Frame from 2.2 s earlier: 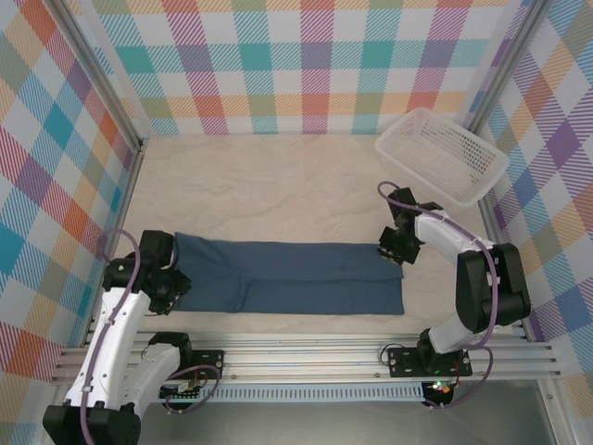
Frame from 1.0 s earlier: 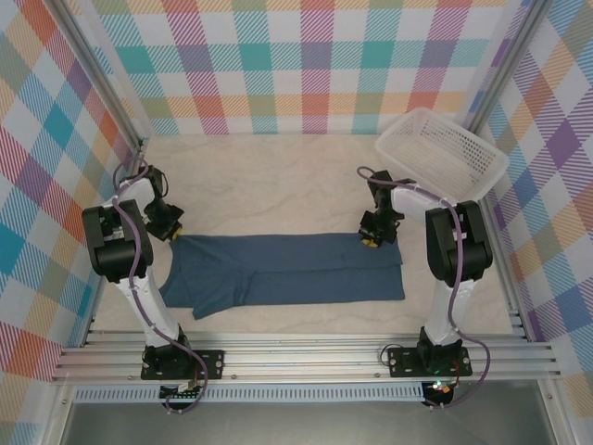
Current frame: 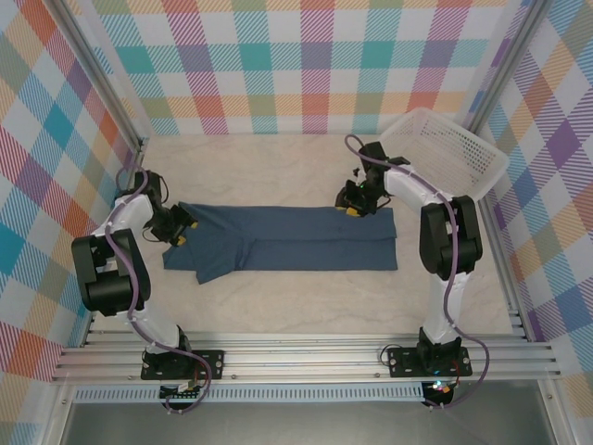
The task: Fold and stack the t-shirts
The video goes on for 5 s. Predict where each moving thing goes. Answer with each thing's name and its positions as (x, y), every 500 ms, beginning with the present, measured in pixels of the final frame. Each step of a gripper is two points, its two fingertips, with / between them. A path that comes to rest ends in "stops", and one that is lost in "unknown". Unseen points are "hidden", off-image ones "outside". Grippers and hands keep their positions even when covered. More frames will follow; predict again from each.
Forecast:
robot's left gripper: (184, 238)/(193, 227) (185, 239)/(194, 231) (189, 234)/(191, 233) (188, 234)/(188, 234) (184, 248)/(194, 238) (189, 252)/(197, 244) (194, 245)/(195, 244) (189, 234)/(189, 234) (187, 220)/(187, 219) (184, 216)/(186, 215) (186, 210)/(190, 208)
robot's right gripper: (338, 208)/(347, 212) (318, 216)/(326, 220) (316, 215)/(324, 220) (315, 217)/(322, 221) (315, 217)/(322, 221) (315, 218)/(322, 222) (316, 220)/(323, 224) stops

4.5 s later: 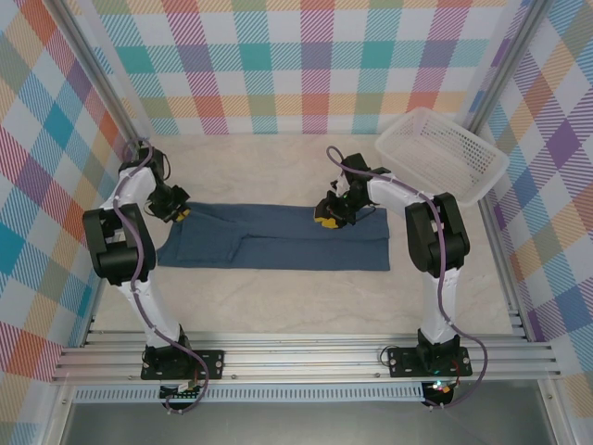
blue t-shirt: (274, 237) (274, 237) (274, 237) (274, 237) (278, 236) (289, 234) (299, 231) (300, 231) (292, 230) stops
robot's left gripper: (184, 217)/(186, 215) (186, 211)/(190, 208) (199, 213)/(201, 212) (198, 207)/(204, 201) (218, 240)/(222, 235) (258, 181)/(263, 174) (294, 176)/(299, 170) (280, 171)/(287, 166) (259, 161)/(271, 155) (256, 216)/(263, 207) (264, 191)/(270, 182)
robot's right gripper: (315, 220)/(322, 224) (319, 222)/(325, 226) (314, 215)/(320, 219) (348, 210)/(354, 214) (360, 229)/(369, 232) (354, 263)/(363, 268) (324, 287)/(333, 292) (311, 291)/(320, 296) (298, 273)/(310, 278) (302, 207)/(311, 211) (296, 186)/(302, 189)

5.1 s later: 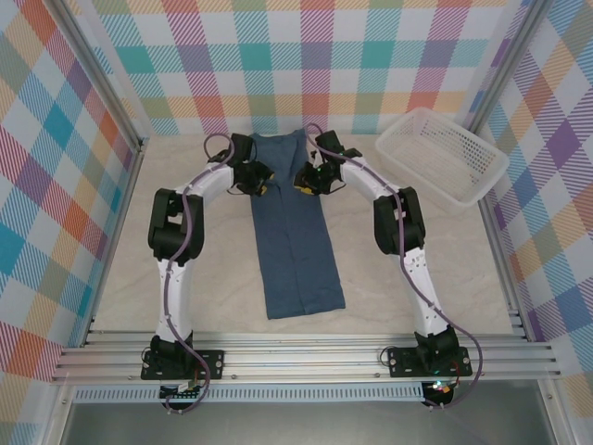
blue t-shirt: (294, 230) (301, 234) stops
robot's left gripper: (266, 188)/(271, 178) (281, 191)/(287, 183) (283, 189)/(290, 181) (270, 226)/(281, 219) (258, 322)/(271, 316) (273, 321)/(277, 318) (276, 318)/(276, 318) (276, 317)/(276, 317) (277, 316)/(277, 316) (276, 318)/(276, 317) (274, 310)/(274, 310)
robot's right gripper: (297, 186)/(303, 189) (316, 196)/(322, 200) (319, 194)/(326, 200) (338, 204)/(347, 211) (356, 306)/(368, 312) (352, 319)/(364, 326) (343, 321)/(353, 327) (342, 318)/(350, 322) (340, 315)/(348, 320) (342, 319)/(349, 323) (338, 310)/(338, 310)

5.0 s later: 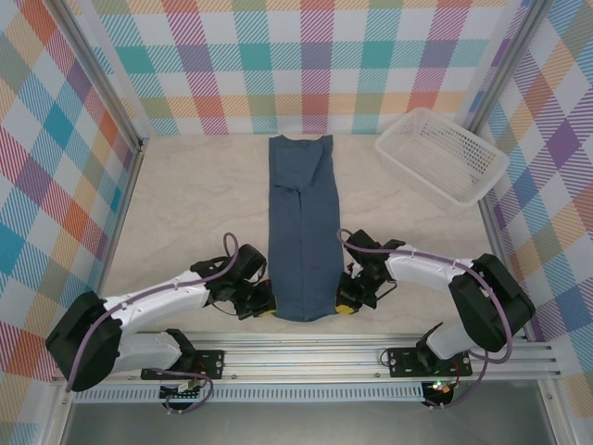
blue t-shirt: (304, 231) (301, 224) (299, 216) (298, 205) (299, 201) (299, 200) (300, 199) (300, 198) (300, 197) (300, 201) (301, 224)
robot's left gripper: (274, 310)/(274, 310) (269, 310)/(269, 310) (269, 256)/(269, 256) (271, 219)/(271, 219) (269, 202)/(279, 195) (254, 251)/(265, 241) (260, 261)/(265, 255) (270, 243)/(270, 242) (270, 242)/(270, 242) (270, 248)/(270, 248) (268, 287)/(268, 286)
robot's right gripper: (338, 310)/(338, 310) (333, 309)/(333, 309) (325, 263)/(325, 264) (326, 221)/(326, 221) (323, 201)/(330, 206) (334, 228)/(345, 236) (331, 250)/(341, 259) (326, 249)/(335, 256) (330, 252)/(338, 258) (330, 249)/(330, 249) (335, 282)/(336, 282)

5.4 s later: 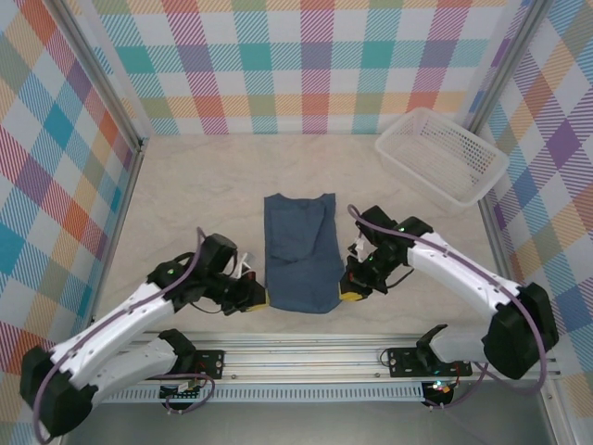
blue t-shirt: (302, 253) (304, 249) (304, 250) (302, 239) (301, 233) (299, 232) (261, 220) (245, 218) (238, 212) (202, 186) (179, 163)
robot's left gripper: (268, 303)/(268, 303) (272, 271)/(272, 271) (263, 242)/(263, 242) (271, 201)/(271, 201) (260, 202)/(268, 194) (291, 232)/(296, 224) (247, 221)/(251, 214) (241, 205)/(246, 194) (253, 218)/(255, 206) (213, 183)/(214, 175) (188, 159)/(189, 152)
robot's right gripper: (342, 297)/(342, 297) (341, 267)/(341, 267) (336, 238)/(336, 238) (330, 203)/(331, 204) (338, 192)/(347, 199) (319, 224)/(323, 227) (281, 218)/(285, 221) (298, 184)/(304, 190) (326, 200)/(333, 207) (351, 209)/(357, 217) (355, 209)/(361, 217)

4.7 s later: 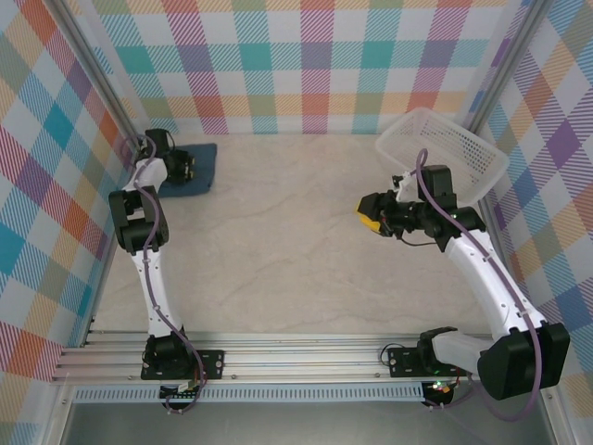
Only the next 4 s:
blue t-shirt: (182, 171) (178, 158) stops
robot's left gripper: (191, 173)/(192, 165) (189, 158)/(190, 151) (175, 159)/(185, 131) (145, 150)/(163, 119) (170, 216)/(203, 202) (181, 234)/(214, 227) (169, 228)/(200, 217) (181, 224)/(212, 218) (181, 224)/(212, 218)
robot's right gripper: (355, 210)/(361, 218) (353, 207)/(360, 215) (359, 172)/(370, 186) (367, 131)/(380, 150) (405, 186)/(437, 201) (401, 243)/(435, 245) (401, 215)/(433, 218) (397, 212)/(429, 215) (398, 211)/(429, 213)

